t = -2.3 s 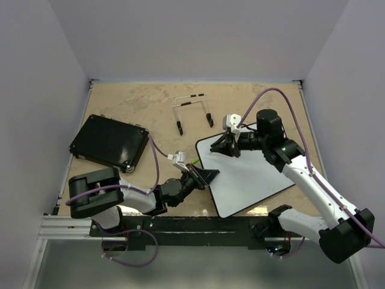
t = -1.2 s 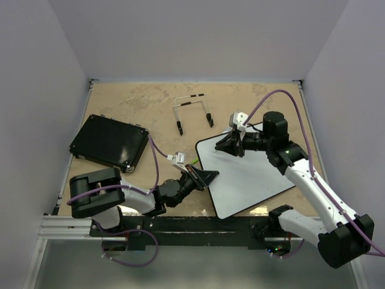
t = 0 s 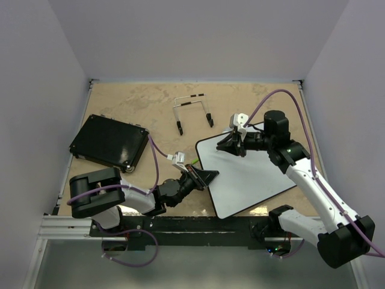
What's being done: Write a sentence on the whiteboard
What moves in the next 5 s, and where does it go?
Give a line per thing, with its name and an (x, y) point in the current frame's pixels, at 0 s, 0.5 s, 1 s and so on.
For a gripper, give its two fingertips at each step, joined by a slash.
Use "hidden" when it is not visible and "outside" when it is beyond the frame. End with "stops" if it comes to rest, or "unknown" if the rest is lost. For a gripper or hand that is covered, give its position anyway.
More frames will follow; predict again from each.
robot's right gripper: (217, 146)/(218, 143) (217, 146)/(217, 143) (216, 145)/(217, 142) (215, 146)/(215, 143) (215, 144)/(215, 141) (215, 143)/(215, 141) (215, 143)/(216, 141) (215, 144)/(216, 142) (217, 148)/(217, 145) (218, 152)/(218, 149) (219, 155)/(219, 153)

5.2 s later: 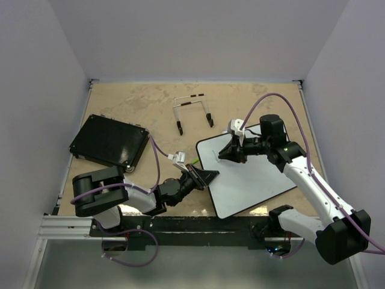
white marker with green ink: (225, 155) (226, 151) (226, 146) (228, 148) (227, 151) (225, 148) (232, 144) (231, 142) (231, 143) (232, 147) (233, 146)
robot's right gripper: (219, 155)/(219, 153) (220, 151)/(220, 148) (220, 146)/(220, 144) (223, 146)/(223, 144) (222, 152)/(222, 150) (220, 148)/(220, 146) (227, 143)/(227, 140) (225, 141)/(226, 139) (225, 142)/(226, 140) (226, 148)/(227, 145) (227, 146)/(227, 143)

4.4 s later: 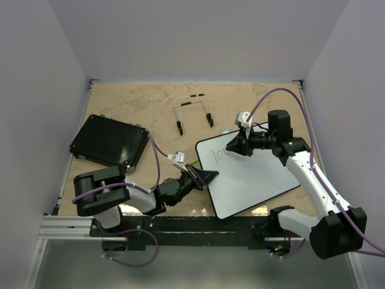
white marker with green ink: (232, 148) (233, 146) (233, 145) (233, 144) (233, 143) (233, 142) (233, 143) (234, 148) (236, 144) (241, 139) (244, 139)
robot's right gripper: (226, 147)/(227, 145) (227, 147)/(227, 144) (227, 140)/(228, 138) (228, 145)/(229, 142) (229, 143)/(230, 140) (229, 139)/(230, 136) (227, 141)/(228, 139) (228, 148)/(229, 146) (230, 145)/(231, 143) (234, 138)/(235, 135) (239, 138)/(240, 136)

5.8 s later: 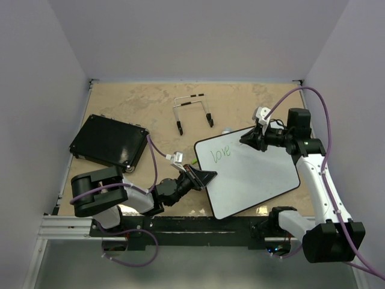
white marker with green ink: (247, 141) (245, 143) (245, 141) (245, 140) (245, 140) (248, 139) (248, 139) (247, 135) (246, 131) (245, 133) (246, 139)
robot's right gripper: (241, 139)/(241, 137) (239, 141)/(240, 139) (239, 140)/(240, 137) (239, 139)/(240, 136) (239, 139)/(240, 136) (243, 137)/(245, 135) (243, 138)/(244, 136) (242, 134)/(243, 131) (240, 130)/(241, 128) (240, 132)/(241, 130) (240, 138)/(241, 136)

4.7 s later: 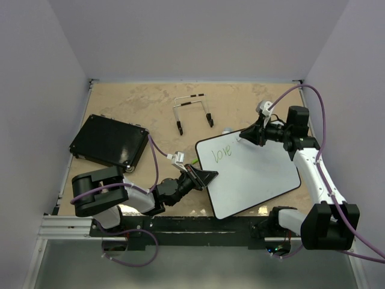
robot's right gripper: (240, 134)/(241, 132) (240, 142)/(241, 140) (240, 140)/(241, 137) (242, 135)/(243, 133) (242, 141)/(243, 139) (241, 143)/(242, 141) (241, 137)/(242, 135) (246, 133)/(247, 131) stops

